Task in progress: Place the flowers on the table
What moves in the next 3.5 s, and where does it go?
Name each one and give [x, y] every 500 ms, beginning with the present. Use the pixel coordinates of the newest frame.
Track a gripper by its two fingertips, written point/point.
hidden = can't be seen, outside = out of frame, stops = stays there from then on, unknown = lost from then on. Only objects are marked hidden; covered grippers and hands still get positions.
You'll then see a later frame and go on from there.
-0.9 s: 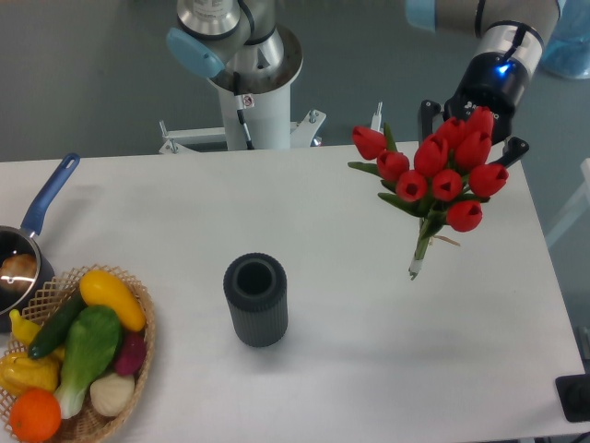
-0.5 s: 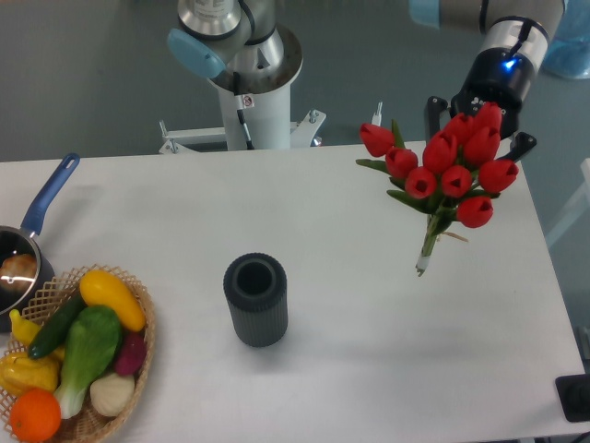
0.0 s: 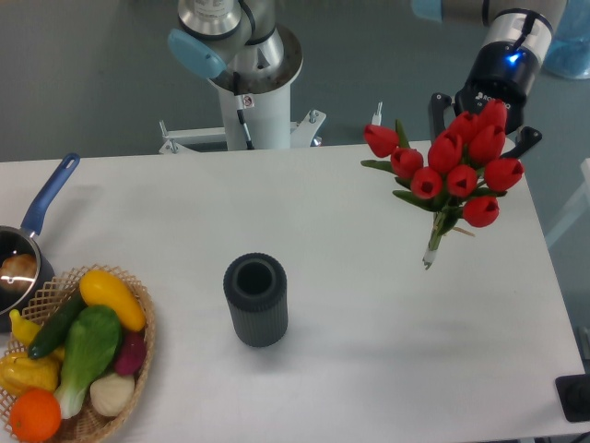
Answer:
red tulip bouquet: [449, 176] [452, 174] [471, 168] [478, 173] [442, 226] [408, 269] [398, 284] [394, 291]
gripper: [471, 190]/[443, 179] [478, 187]/[451, 179] [500, 165]/[474, 162] [514, 144]/[489, 144] [477, 210]/[454, 205] [436, 258]/[416, 250] [415, 284]/[397, 275] [422, 288]/[387, 269]

